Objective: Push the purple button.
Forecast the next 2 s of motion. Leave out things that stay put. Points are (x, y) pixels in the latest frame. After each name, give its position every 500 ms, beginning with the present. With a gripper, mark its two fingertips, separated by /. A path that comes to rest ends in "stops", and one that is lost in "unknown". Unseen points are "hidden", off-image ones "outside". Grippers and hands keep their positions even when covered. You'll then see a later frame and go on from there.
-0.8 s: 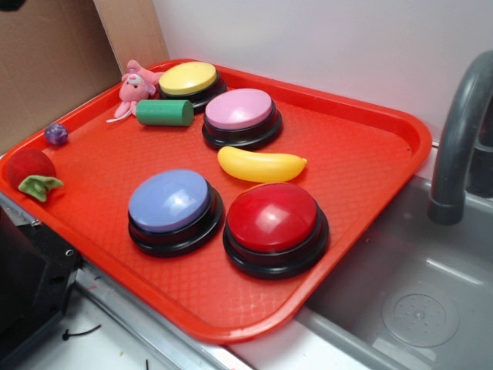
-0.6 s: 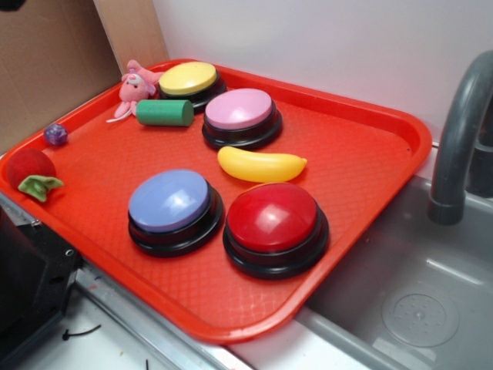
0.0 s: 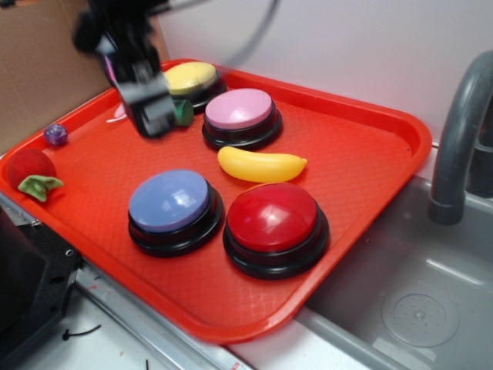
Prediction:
robot's right gripper: (135, 85)/(162, 118) (161, 159)/(178, 202) (164, 172)/(183, 213) (190, 183)/(212, 221) (146, 144)/(171, 182)

